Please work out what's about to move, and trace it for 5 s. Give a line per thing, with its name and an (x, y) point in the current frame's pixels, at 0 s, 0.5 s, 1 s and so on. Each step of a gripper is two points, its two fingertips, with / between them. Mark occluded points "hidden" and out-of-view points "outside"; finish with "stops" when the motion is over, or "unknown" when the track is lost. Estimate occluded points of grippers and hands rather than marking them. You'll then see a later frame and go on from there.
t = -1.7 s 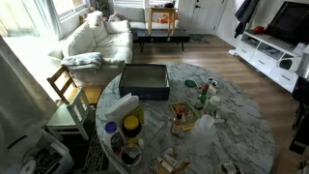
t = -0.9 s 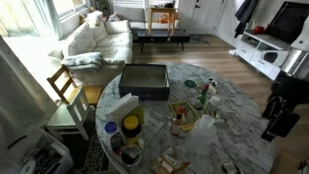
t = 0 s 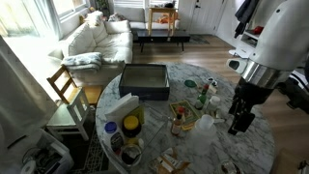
small translucent plastic cup: (206, 122) (206, 122) (206, 122) (205, 122) (203, 122) (206, 140) (211, 163) (211, 171) hidden hidden hidden
gripper: (231, 114)/(231, 132) (219, 111)/(216, 126) (213, 113)/(209, 127) (211, 117)/(207, 129) (207, 122)/(205, 129) (206, 134)/(205, 144) (215, 165)/outside (214, 169)/outside outside outside outside

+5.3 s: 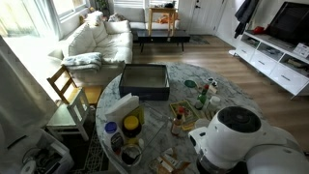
gripper: (201, 169)/outside (215, 161)/outside (226, 139)/(223, 161) (227, 137)/(224, 158) (218, 126)/(211, 143) (215, 119)/(205, 132) (212, 122)/(202, 133) (210, 123)/(198, 133) (208, 124)/(197, 134) (207, 121)/(196, 131) (207, 121)/(197, 132)

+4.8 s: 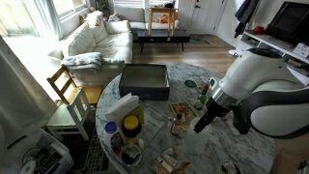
large translucent plastic container: (197, 135) (197, 136) (197, 136) (202, 135) (206, 138) (202, 144) (197, 147) (191, 147) (190, 147) (192, 148) (194, 148)
gripper: (206, 120)/(196, 131) (207, 121)/(197, 133) (206, 123)/(197, 136) (207, 123)/(199, 136) (211, 117)/(208, 135) (197, 128)/(200, 151) (183, 131)/(188, 154) (178, 125)/(178, 148) (176, 126)/(171, 147) (191, 120)/(182, 139) (204, 122)/(192, 135)

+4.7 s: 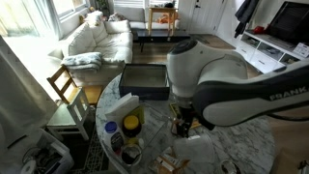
large translucent plastic container: (194, 148) (194, 148) (194, 148) (194, 148) (194, 148) (197, 148) (204, 144) (211, 137) (211, 137) (210, 138) (212, 140)
gripper: (197, 119)/(187, 135) (207, 128)/(194, 137) (207, 131)/(194, 137) (208, 133)/(193, 137) (207, 137)/(191, 135) (201, 135)/(193, 133) (199, 127)/(198, 127) (203, 119)/(202, 119) (200, 119)/(199, 119) (201, 120)/(200, 120) (204, 120)/(196, 121)

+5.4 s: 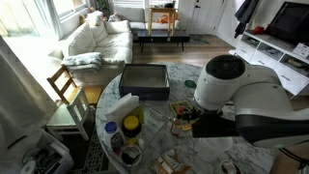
gripper: (206, 120)/(189, 121) (204, 120)/(184, 122) (195, 136)/(175, 144) (191, 144)/(173, 153) (200, 162)/outside (213, 169)/outside (212, 172)/outside (211, 172)/outside (210, 168)/outside outside (211, 171)/outside

